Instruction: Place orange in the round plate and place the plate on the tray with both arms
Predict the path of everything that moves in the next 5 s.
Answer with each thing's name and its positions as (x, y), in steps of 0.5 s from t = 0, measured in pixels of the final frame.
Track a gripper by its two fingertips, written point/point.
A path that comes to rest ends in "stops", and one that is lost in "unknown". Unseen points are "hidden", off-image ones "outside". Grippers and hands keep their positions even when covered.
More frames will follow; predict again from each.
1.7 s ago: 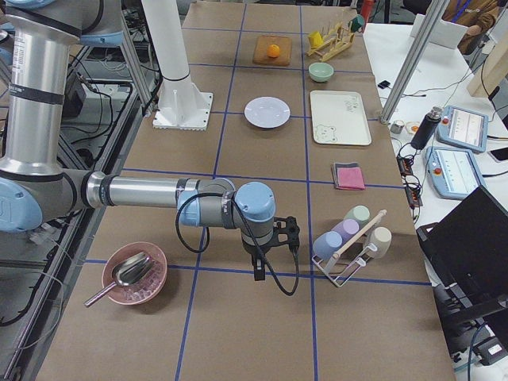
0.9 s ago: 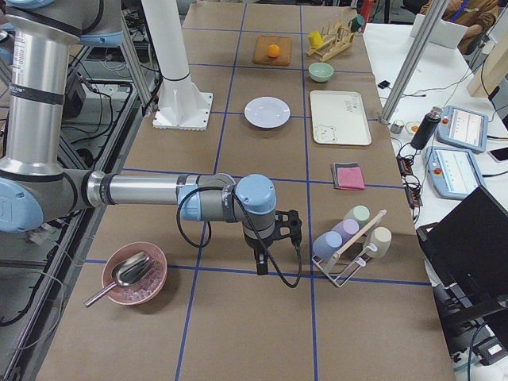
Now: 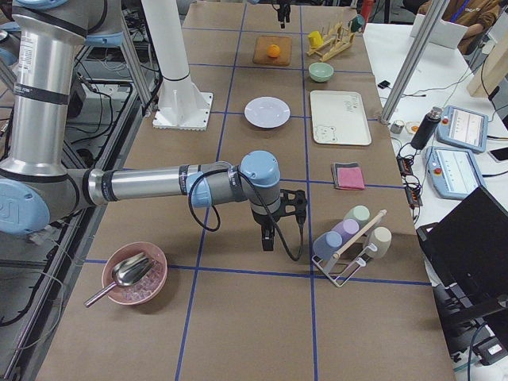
orange: (273, 51) (273, 51) (273, 51) (273, 50) (274, 53) (274, 71) (271, 99) hidden hidden hidden (268, 111)
robot's left gripper: (288, 24)/(284, 30) (280, 43)/(275, 50) (278, 48)/(273, 55) (277, 51)/(272, 57) (278, 50)/(274, 56) (275, 68)/(272, 76) (272, 99)/(271, 107) (270, 106)/(268, 116) (280, 91)/(277, 102) (308, 47)/(302, 56) (312, 6)/(306, 14)
robot's right gripper: (271, 220)/(270, 247) (271, 220)/(270, 247) (271, 220)/(270, 247) (271, 220)/(270, 247) (273, 218)/(273, 244) (281, 202)/(281, 228) (289, 173)/(285, 197) (292, 145)/(285, 168) (288, 126)/(279, 147) (281, 114)/(270, 133) (266, 104)/(255, 122)

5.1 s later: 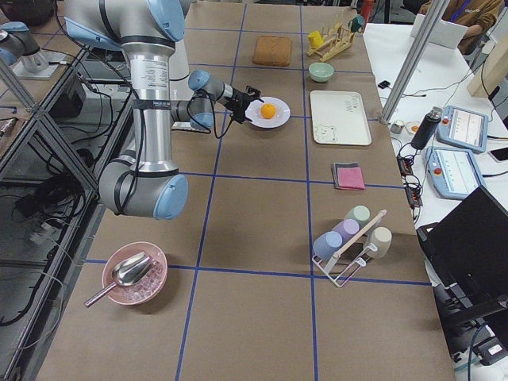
orange: (268, 111) (268, 111) (268, 111) (268, 111) (273, 107) (283, 100) (293, 93) (311, 96) (329, 101) (347, 106) (346, 110)
round white plate: (267, 112) (267, 112) (267, 112) (267, 112) (271, 108) (279, 100) (287, 91) (304, 95) (323, 100) (341, 105) (340, 109)
robot's left gripper: (311, 1)/(306, 8) outside outside/(294, 0) outside/(292, 0) outside/(290, 0) outside outside stops
robot's right gripper: (264, 103)/(253, 121) (262, 105)/(251, 120) (262, 114)/(251, 127) (260, 115)/(250, 127) (259, 116)/(252, 123) (262, 111)/(260, 113) (273, 94)/(273, 95) (293, 89)/(293, 90) (320, 95)/(319, 96) (328, 104)/(328, 105) (327, 106)/(324, 110)

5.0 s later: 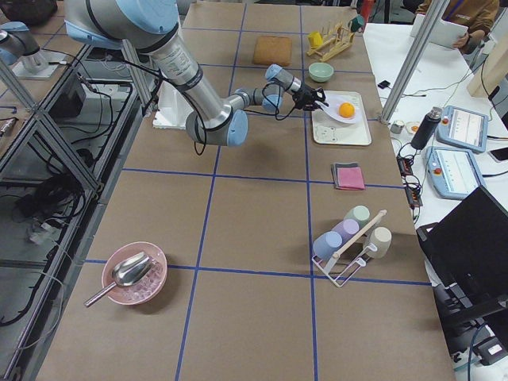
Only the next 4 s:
robot's right gripper: (327, 107)/(325, 110) (315, 99)/(305, 113) (313, 110)/(307, 125) (319, 151)/(320, 170) (285, 217)/(290, 243) (247, 251)/(250, 279) (243, 254)/(245, 282) stops

